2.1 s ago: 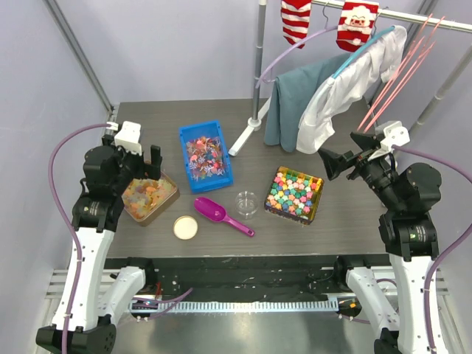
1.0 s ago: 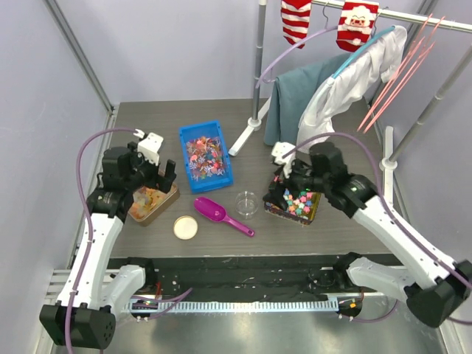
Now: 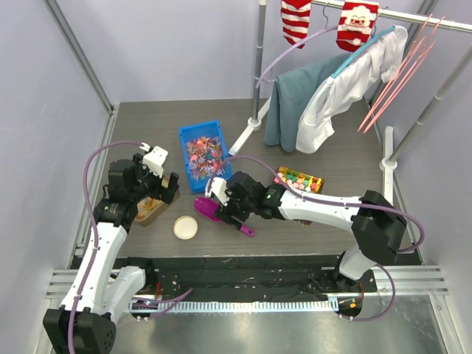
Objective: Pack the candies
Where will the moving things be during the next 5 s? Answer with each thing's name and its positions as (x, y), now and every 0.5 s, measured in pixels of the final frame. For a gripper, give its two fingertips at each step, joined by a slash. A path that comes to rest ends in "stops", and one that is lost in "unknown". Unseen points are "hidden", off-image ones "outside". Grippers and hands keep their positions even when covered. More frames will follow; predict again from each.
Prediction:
magenta plastic scoop: (221, 215) (221, 215) (219, 216) (218, 218) (217, 214) (217, 206) (217, 199) (216, 196) (214, 192) stops
robot's left gripper: (154, 172)/(178, 185) (155, 173)/(178, 185) (155, 173)/(179, 186) (156, 174)/(179, 186) (164, 176)/(185, 191) (173, 183)/(191, 199) (186, 187)/(198, 201) (191, 179)/(199, 190) (198, 187)/(199, 188) (196, 187)/(197, 188) (195, 183)/(196, 184)
robot's right gripper: (227, 222)/(234, 202) (227, 226)/(234, 208) (227, 228)/(232, 214) (227, 223)/(229, 217) (229, 223)/(230, 217) (228, 211)/(230, 204) (230, 205)/(232, 198) (228, 203)/(230, 197) (224, 198)/(226, 192) (226, 197)/(233, 179) (254, 165)/(255, 164)

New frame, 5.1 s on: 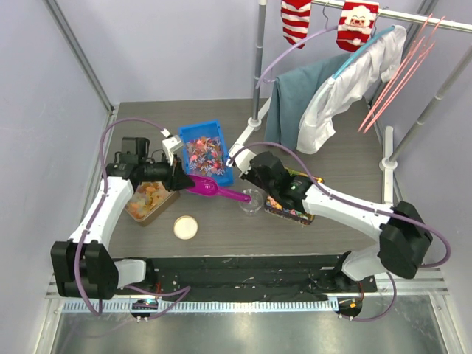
gold tin of colourful star candies: (294, 195) (294, 195) (299, 197) (309, 200) (315, 201) (317, 200) (321, 192) (325, 184) stops
robot's right gripper: (255, 167)/(256, 165) (264, 178)/(264, 178) (271, 186)/(271, 186) (284, 195)/(284, 195) (286, 207)/(286, 207) (295, 224)/(295, 224) (309, 215)/(309, 215) (324, 206)/(324, 206) (281, 201)/(287, 180) (246, 191)/(252, 167) (227, 194)/(231, 173)

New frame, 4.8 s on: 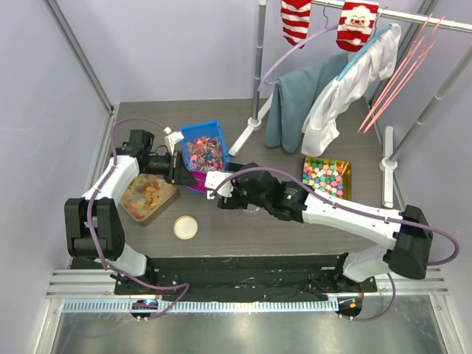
magenta plastic scoop: (218, 185) (218, 185) (218, 184) (218, 183) (230, 180) (247, 176) (251, 178) (252, 181) (252, 182) (248, 177) (235, 152)
robot's left gripper: (197, 182)/(198, 183) (197, 183)/(198, 183) (197, 183)/(198, 183) (196, 183)/(197, 184) (187, 168)/(196, 173) (171, 124)/(188, 134) (182, 112)/(193, 130) (190, 127)/(195, 139) (188, 136)/(192, 141) (186, 140)/(189, 143) (187, 147)/(190, 149)
robot's right gripper: (231, 192)/(236, 170) (221, 195)/(224, 179) (219, 191)/(221, 181) (219, 189)/(221, 181) (224, 187)/(226, 180) (253, 177)/(255, 170) (257, 183)/(259, 176) (257, 186)/(259, 179) (257, 187)/(259, 180) (255, 186)/(257, 179) (240, 153)/(243, 147)

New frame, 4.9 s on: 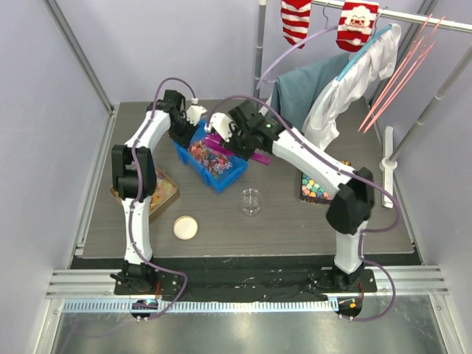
magenta plastic scoop: (233, 149) (243, 160) (241, 163) (240, 162) (236, 160) (244, 159) (247, 162) (240, 152) (238, 149) (236, 146) (239, 146)
robot's left gripper: (186, 145)/(189, 148) (189, 148)/(191, 149) (187, 154)/(190, 155) (188, 154)/(190, 155) (188, 155)/(191, 156) (188, 151)/(195, 153) (191, 131)/(206, 134) (203, 130)/(215, 132) (214, 134)/(222, 136) (218, 138)/(221, 138) (223, 139)/(223, 138)
robot's right gripper: (239, 155)/(242, 149) (246, 165)/(248, 159) (244, 167)/(247, 161) (248, 169)/(250, 163) (242, 166)/(244, 160) (248, 164)/(250, 158) (254, 168)/(256, 162) (245, 160)/(247, 154) (241, 156)/(244, 150) stops

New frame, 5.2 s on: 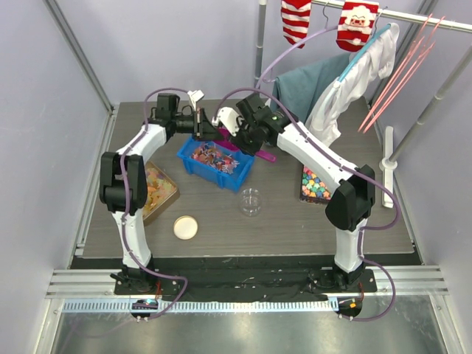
magenta plastic scoop: (240, 145) (242, 138) (242, 136) (242, 137) (245, 140) (248, 145) (251, 149) (250, 154) (248, 159) (249, 162) (249, 164)
robot's left gripper: (225, 139)/(225, 139) (227, 136)/(227, 135) (227, 134)/(227, 133) (227, 134)/(226, 133) (227, 134)/(226, 134) (224, 135)/(225, 131) (206, 136)/(217, 132) (192, 130)/(208, 131) (178, 130)/(196, 136) (183, 141)/(196, 147) (191, 150)/(195, 152)
robot's right gripper: (244, 152)/(246, 146) (240, 145)/(245, 134) (241, 143)/(247, 131) (243, 141)/(247, 133) (243, 142)/(246, 135) (246, 145)/(249, 139) (252, 155)/(255, 149) (254, 160)/(257, 154) (250, 164)/(252, 158) (253, 167)/(256, 162) (252, 170)/(254, 164)

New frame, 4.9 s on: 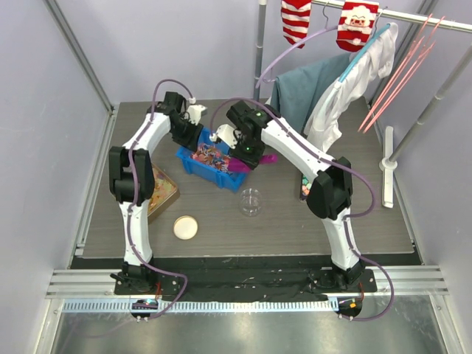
magenta plastic scoop: (250, 164) (246, 165) (242, 169) (248, 167) (232, 168) (229, 169) (225, 171) (221, 172) (219, 166) (221, 165) (227, 160)
blue bin of lollipops: (213, 159) (212, 163) (217, 161) (217, 162) (217, 163) (218, 165) (218, 166) (219, 167) (217, 164) stops
robot's left gripper: (190, 147)/(196, 151) (193, 152)/(196, 153) (196, 153)/(198, 153) (196, 153)/(198, 153) (194, 155)/(197, 155) (195, 158)/(197, 158) (197, 159)/(199, 160) (199, 160)/(201, 161) (195, 159)/(198, 160) stops
robot's right gripper: (252, 168)/(254, 162) (249, 168)/(251, 162) (245, 174)/(247, 168) (253, 170)/(254, 165) (238, 176)/(240, 170) (234, 177)/(235, 171) (229, 181)/(230, 176) (224, 182)/(226, 177) (223, 177)/(225, 172) (226, 172)/(229, 167) (230, 166)/(233, 161)

